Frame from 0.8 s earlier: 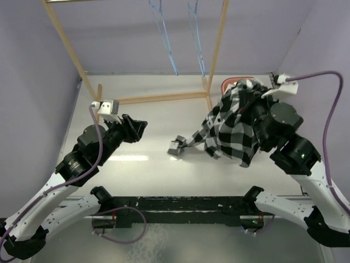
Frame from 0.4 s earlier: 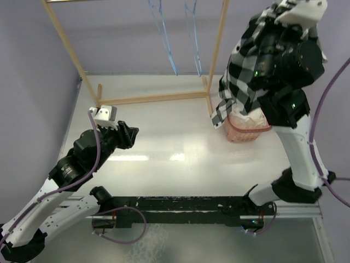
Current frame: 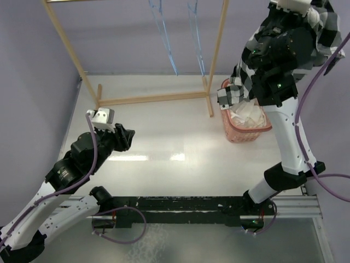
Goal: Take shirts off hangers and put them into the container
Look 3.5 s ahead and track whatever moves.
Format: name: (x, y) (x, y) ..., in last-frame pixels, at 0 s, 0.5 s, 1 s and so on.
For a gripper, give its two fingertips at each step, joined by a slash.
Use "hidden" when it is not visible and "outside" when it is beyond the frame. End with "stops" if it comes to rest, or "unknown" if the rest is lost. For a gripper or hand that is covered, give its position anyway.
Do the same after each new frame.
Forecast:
black and white checkered shirt: (282, 49) (270, 69) (258, 89) (252, 96) (251, 104) stops
robot's left gripper: (125, 128)/(134, 130) (123, 132)/(133, 134) (125, 139)/(135, 141) (124, 139)/(133, 142) (123, 140)/(134, 142) (122, 140)/(134, 143) (119, 140)/(133, 143) (115, 140)/(130, 140)
robot's right gripper: (300, 2)/(300, 2) (265, 65)/(265, 65) (238, 95)/(238, 95) (229, 114)/(231, 115) (233, 94)/(251, 101) (241, 97)/(255, 99) (222, 129)/(235, 125) (234, 126)/(249, 129)

